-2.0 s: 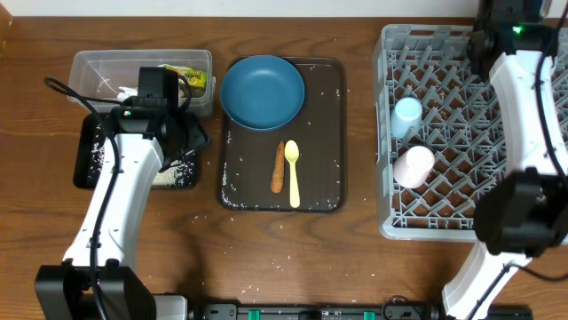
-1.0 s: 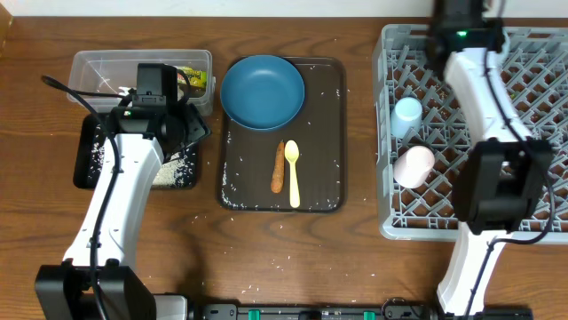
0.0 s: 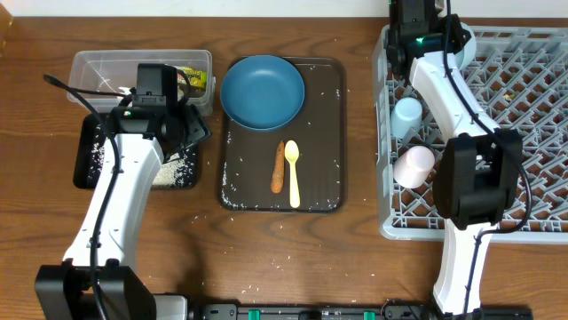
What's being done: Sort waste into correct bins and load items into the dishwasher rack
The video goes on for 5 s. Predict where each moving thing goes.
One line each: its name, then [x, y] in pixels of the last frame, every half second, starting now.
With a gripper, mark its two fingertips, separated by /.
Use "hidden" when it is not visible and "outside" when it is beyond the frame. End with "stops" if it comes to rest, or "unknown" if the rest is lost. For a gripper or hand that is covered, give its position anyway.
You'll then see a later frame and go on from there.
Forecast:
light blue bowl: [456, 46] [456, 61] [446, 74] [434, 87] [426, 94] [426, 94] [426, 94] [426, 94] hidden [426, 94] [426, 94]
dark blue plate: [263, 92] [263, 92] [263, 92] [263, 92] [263, 92] [261, 96] [257, 110] [287, 88] [367, 25] hidden hidden
robot's right gripper: [470, 35]/[470, 35] [465, 51]/[465, 51] [389, 75]/[405, 62] [348, 88]/[378, 66] [301, 80]/[324, 73] [289, 109]/[305, 109] [296, 111]/[296, 111] [321, 86]/[321, 86] [484, 8]/[484, 8] outside outside

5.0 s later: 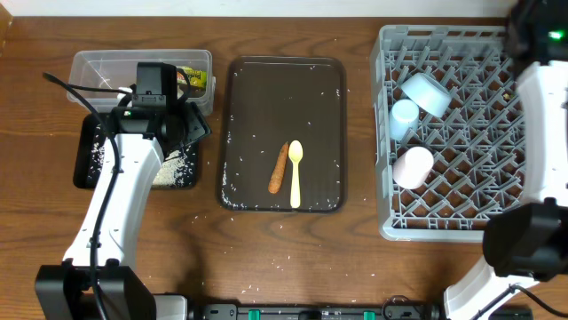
dark blue plate: hidden [541, 11] hidden hidden hidden [525, 59] stops
robot's left gripper: [172, 140]/[199, 125] [172, 139]/[199, 124] [172, 137]/[199, 121] [172, 134]/[199, 119] [172, 133]/[199, 118] [173, 135]/[200, 120] [173, 134]/[200, 119] [173, 134]/[201, 119] [180, 146]/[208, 133] stops
robot's right gripper: outside outside outside outside outside [549, 36]/[552, 35] [490, 60]/[533, 34] [459, 39]/[512, 19] [322, 89]/[354, 77] [286, 151]/[308, 147] [295, 169]/[313, 167]

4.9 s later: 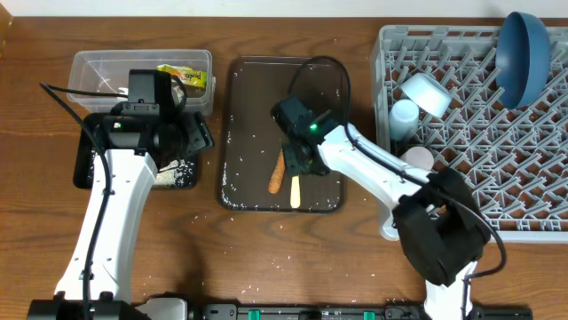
yellow plastic spoon: [296, 173] [297, 174] [314, 169] [407, 154] [457, 155] [448, 168] stops
carrot: [279, 168] [278, 168] [278, 168] [278, 168] [278, 168] [278, 168] [278, 168] [278, 168] [278, 168] [277, 169] [190, 138]
robot's left gripper: [177, 147]/[207, 134] [178, 147]/[207, 134] [178, 145]/[207, 133] [178, 142]/[207, 130] [177, 137]/[207, 125] [177, 137]/[207, 124] [180, 137]/[209, 125] [239, 137]/[269, 137] [260, 161]/[284, 163] [275, 177]/[279, 177] [207, 126]/[213, 124]
robot's right gripper: [296, 167]/[314, 164] [292, 170]/[302, 168] [299, 172]/[299, 172] [416, 125]/[416, 125] [477, 147]/[477, 147] [446, 144]/[474, 145] [401, 99]/[429, 99] [390, 105]/[424, 108] [405, 109]/[438, 115] stops

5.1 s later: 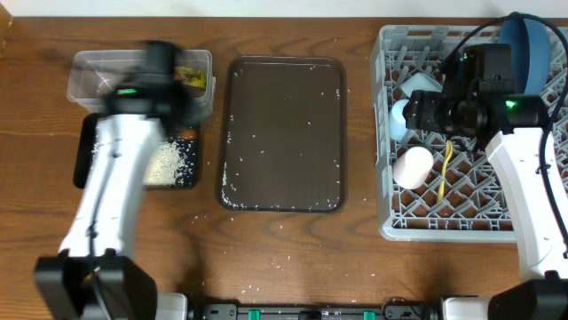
carrot: [169, 131] [128, 153] [134, 159] stops
robot's left gripper: [166, 121]/[172, 117] [133, 161]/[136, 155] [131, 166]/[141, 148] [107, 151]/[129, 116] [102, 151]/[127, 112] [102, 152]/[128, 111] [103, 152]/[129, 111] [103, 152]/[129, 111] [103, 152]/[129, 111] [103, 152]/[129, 111] [98, 114]/[146, 90]
robot's right gripper: [404, 111]/[439, 116] [404, 110]/[439, 115] [404, 109]/[439, 114] [405, 97]/[451, 97] [453, 117]/[518, 115] [466, 133]/[537, 129] [420, 166]/[474, 161] [406, 184]/[454, 178] stops

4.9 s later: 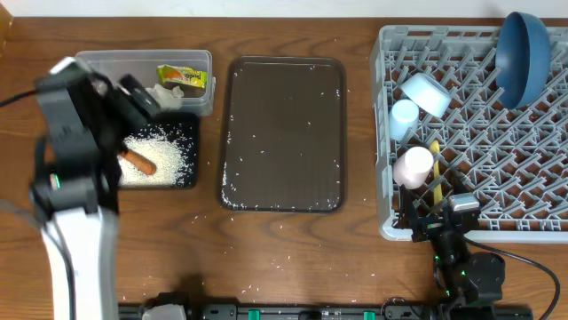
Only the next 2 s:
robot's left gripper: [98, 114]/[140, 85] [118, 165]/[166, 151] [144, 185]/[188, 176] [150, 186]/[194, 178] [150, 186]/[194, 178]

